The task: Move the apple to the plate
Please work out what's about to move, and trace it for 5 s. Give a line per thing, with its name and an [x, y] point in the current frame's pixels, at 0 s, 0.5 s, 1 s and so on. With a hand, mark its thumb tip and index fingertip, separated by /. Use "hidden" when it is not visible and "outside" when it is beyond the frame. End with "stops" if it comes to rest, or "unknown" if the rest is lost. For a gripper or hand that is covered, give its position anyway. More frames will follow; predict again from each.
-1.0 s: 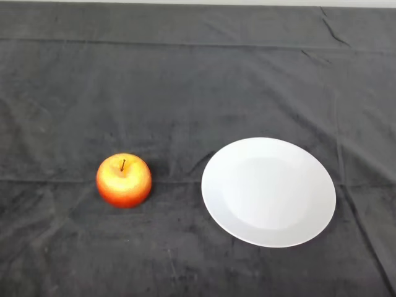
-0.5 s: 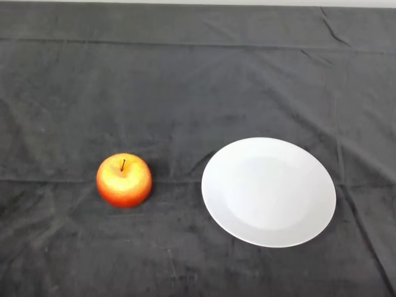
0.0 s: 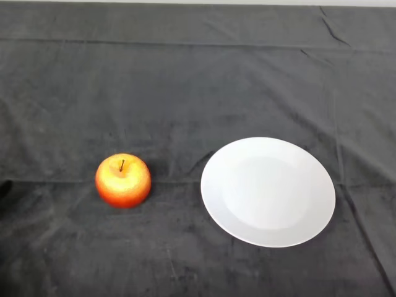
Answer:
red and yellow apple: [124, 181] [124, 181] [127, 181] [127, 181] [130, 182] [143, 187] [144, 187] [153, 185] [187, 165] [218, 181] [227, 178]
black robot hand: [10, 183]/[0, 133] [75, 196]/[0, 119] [118, 209]/[34, 116] [135, 215]/[67, 114] [154, 218]/[98, 109] [169, 215]/[165, 149] [170, 215]/[168, 153] [179, 215]/[177, 152] [210, 197]/[215, 131] [237, 217]/[251, 151] [242, 215]/[262, 149]

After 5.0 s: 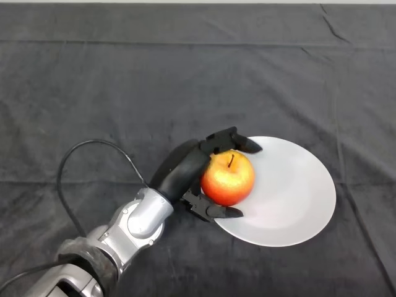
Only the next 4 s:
red and yellow apple: [227, 178] [249, 158] [240, 166] [250, 191] [269, 175] [254, 149] [259, 157] [261, 173] [249, 158]
black robot hand: [242, 215]/[262, 149] [242, 213]/[243, 104] [227, 207]/[227, 96] [168, 202]/[153, 74] [126, 196]/[85, 71] [83, 197]/[9, 84] [41, 196]/[0, 102] outside outside

